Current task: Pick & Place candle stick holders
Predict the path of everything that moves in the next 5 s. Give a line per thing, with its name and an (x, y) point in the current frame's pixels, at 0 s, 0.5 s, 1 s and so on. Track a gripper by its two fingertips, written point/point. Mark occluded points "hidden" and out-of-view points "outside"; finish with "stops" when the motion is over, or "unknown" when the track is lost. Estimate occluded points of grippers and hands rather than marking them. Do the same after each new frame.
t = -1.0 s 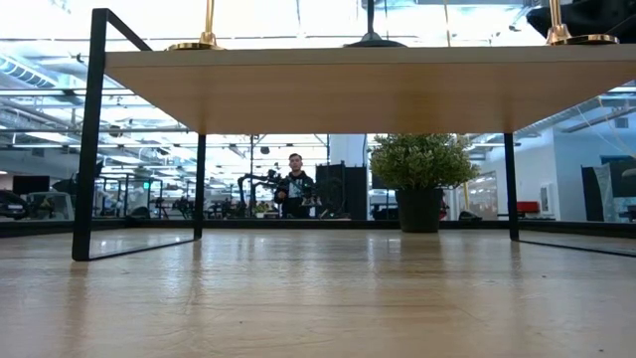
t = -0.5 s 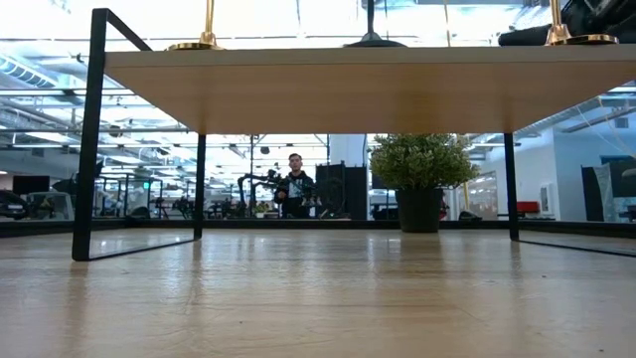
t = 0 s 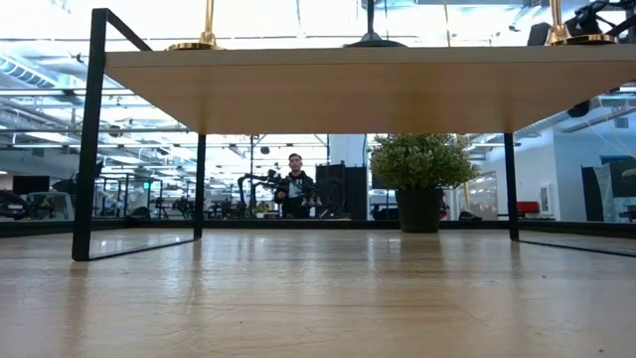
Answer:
left gripper: outside outside outside outside outside outside outside (112, 76)/(107, 73) (128, 93)/(124, 89) (141, 111)/(138, 106) (149, 130)/(146, 126)
right gripper: (492, 87)/(497, 85) (495, 121)/(500, 119) (497, 131)/(502, 129) stops

